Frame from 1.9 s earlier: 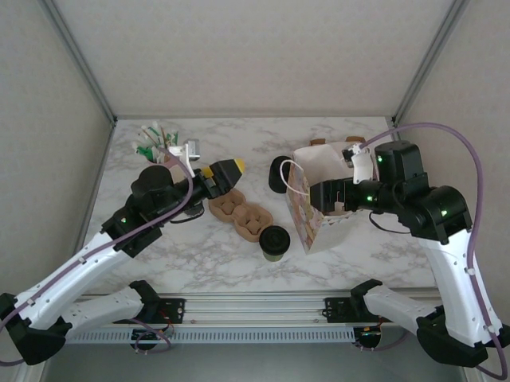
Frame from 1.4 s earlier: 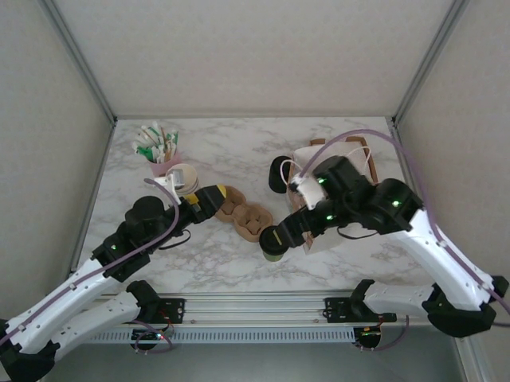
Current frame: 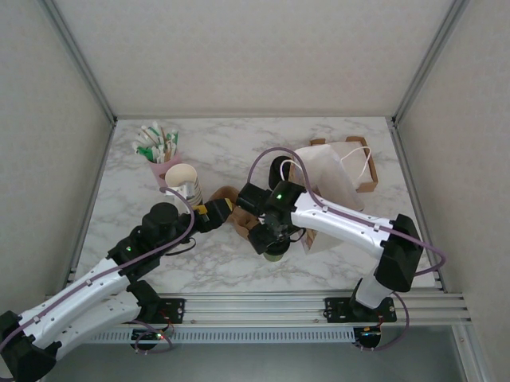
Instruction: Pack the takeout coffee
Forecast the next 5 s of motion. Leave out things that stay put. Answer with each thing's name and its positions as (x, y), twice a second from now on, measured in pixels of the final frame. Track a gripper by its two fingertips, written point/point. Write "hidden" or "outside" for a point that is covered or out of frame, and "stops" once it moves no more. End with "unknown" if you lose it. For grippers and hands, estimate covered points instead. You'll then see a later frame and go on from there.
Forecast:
green coffee cup with black lid: (274, 243) (274, 243) (274, 243) (274, 243) (274, 243) (274, 243) (273, 243) (269, 242) (265, 241) (262, 235) (265, 210)
robot's left gripper: (209, 206)/(228, 201) (209, 206)/(228, 201) (209, 206)/(228, 201) (209, 206)/(228, 201) (209, 205)/(228, 201) (209, 206)/(228, 201) (209, 205)/(229, 201) (210, 206)/(229, 202) (209, 205)/(228, 201) (209, 200)/(227, 196) (210, 193)/(229, 189)
robot's right gripper: (263, 245)/(286, 230) (264, 244)/(286, 231) (266, 244)/(288, 232) (267, 244)/(287, 234) (267, 244)/(287, 234) (266, 245)/(287, 234) (266, 245)/(287, 234) (267, 245)/(286, 235) (264, 244)/(284, 233) (258, 236)/(278, 226) (267, 213)/(288, 202)

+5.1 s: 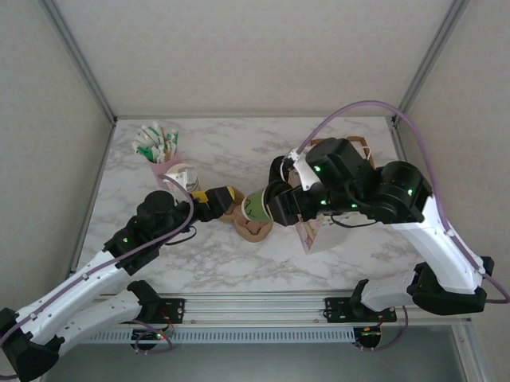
green coffee cup with black lid: (266, 205) (308, 181) (328, 173) (327, 168) (332, 186) (331, 195) (330, 202) (329, 206) (328, 211) stops
robot's left gripper: (211, 191)/(230, 188) (221, 179)/(241, 177) (244, 168)/(264, 167) (267, 170)/(284, 171) (273, 173)/(289, 175) stops
robot's right gripper: (273, 207)/(294, 196) (312, 189)/(336, 180) (327, 179)/(354, 173) (325, 169)/(351, 166) (329, 183)/(353, 181) (324, 192)/(348, 191) (323, 198)/(346, 196) (320, 202)/(342, 199) (320, 209)/(342, 207) stops

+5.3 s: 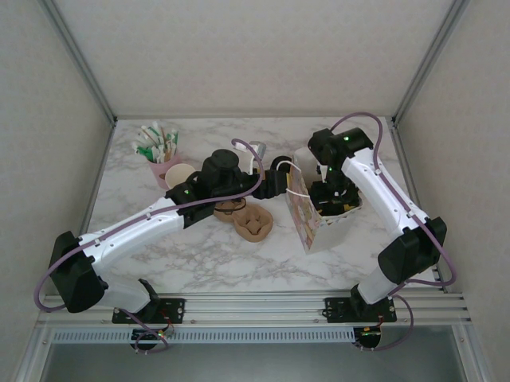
robot's left gripper: (272, 174)/(288, 176) (271, 173)/(288, 176) (271, 173)/(287, 175) (270, 172)/(287, 175) (270, 172)/(287, 175) (266, 157)/(285, 161) (278, 151)/(297, 156) stops

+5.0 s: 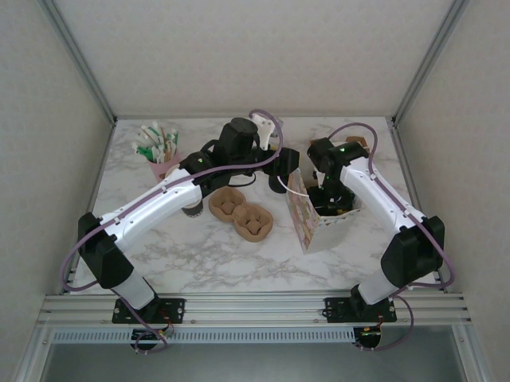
robot's left gripper: (278, 151)/(298, 156) (279, 148)/(298, 153) (281, 128)/(302, 135) (280, 137)/(300, 146) (280, 137)/(300, 146) (280, 137)/(300, 146) (278, 146)/(299, 154) stops

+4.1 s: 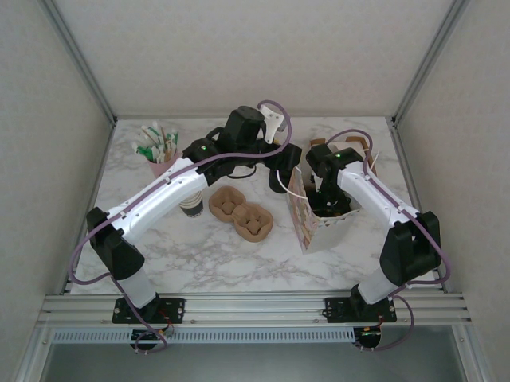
robot's left gripper: (278, 144)/(299, 152) (278, 144)/(299, 152) (278, 144)/(299, 152) (278, 144)/(299, 152) (278, 142)/(297, 149) (278, 141)/(296, 148) (277, 138)/(296, 145) (278, 131)/(299, 140) (284, 133)/(305, 143) (286, 133)/(309, 146) (285, 139)/(307, 153)
robot's right gripper: (309, 217)/(333, 215) (309, 217)/(335, 216) (309, 217)/(335, 215) (309, 215)/(336, 213) (309, 211)/(337, 209) (310, 209)/(338, 207) (314, 205)/(341, 204) (321, 199)/(353, 198) (331, 195)/(365, 194) (348, 195)/(383, 196) (350, 195)/(384, 197)

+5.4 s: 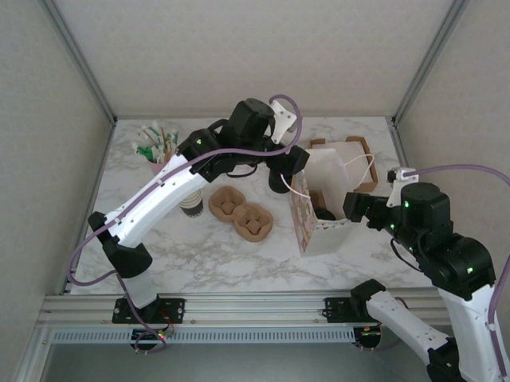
robot's left gripper: (282, 141)/(305, 156) (284, 161)/(303, 179) (266, 157)/(291, 176) (204, 138)/(236, 142) (158, 138)/(188, 131) (123, 149)/(142, 139) (129, 141)/(140, 136) (143, 129)/(149, 126) (148, 129)/(155, 125) (151, 128)/(156, 125) (153, 126)/(154, 126)
robot's right gripper: (351, 194)/(385, 198) (347, 185)/(382, 189) (339, 178)/(374, 182) (312, 156)/(344, 157) (292, 144)/(319, 145) (254, 155)/(283, 151) (251, 161)/(281, 153) (251, 162)/(280, 154) (251, 163)/(280, 155) stops

